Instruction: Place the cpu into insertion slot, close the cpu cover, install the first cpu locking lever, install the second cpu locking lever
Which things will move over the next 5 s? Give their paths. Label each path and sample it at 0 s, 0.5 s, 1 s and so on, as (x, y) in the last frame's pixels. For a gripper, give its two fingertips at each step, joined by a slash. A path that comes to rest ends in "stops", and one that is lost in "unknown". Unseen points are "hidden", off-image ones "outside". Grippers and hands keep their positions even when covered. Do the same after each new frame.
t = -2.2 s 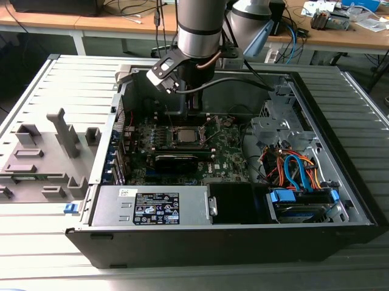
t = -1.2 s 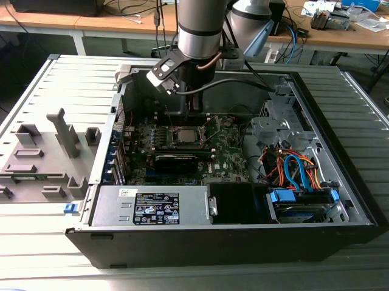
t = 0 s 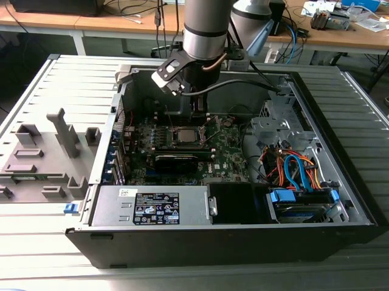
gripper: (194, 122)/(194, 122) (196, 123)/(196, 122) (198, 123)/(198, 122) (200, 123)/(199, 122) (201, 123)/(201, 123) (202, 123)/(202, 123) (203, 123)/(203, 123) (204, 123)/(204, 123) stops

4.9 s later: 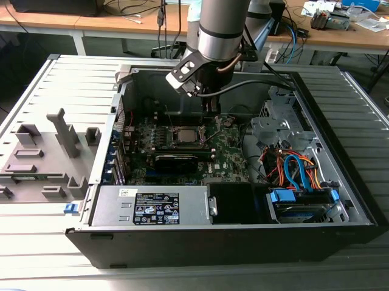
gripper: (206, 123)/(206, 123) (207, 123)/(207, 123) (208, 123)/(208, 123) (209, 123)/(209, 123) (210, 123)/(210, 123) (211, 124)/(211, 123) (212, 124)/(212, 123) (213, 124)/(213, 124) stops

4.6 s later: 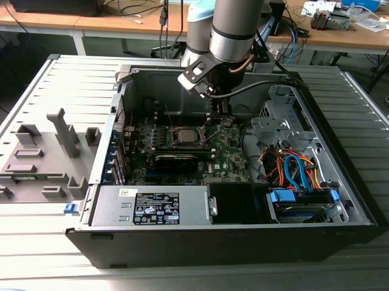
gripper: (215, 124)/(215, 124) (216, 124)/(216, 124) (216, 124)/(216, 124) (218, 124)/(218, 124) (219, 124)/(219, 124) (223, 124)/(223, 124) stops

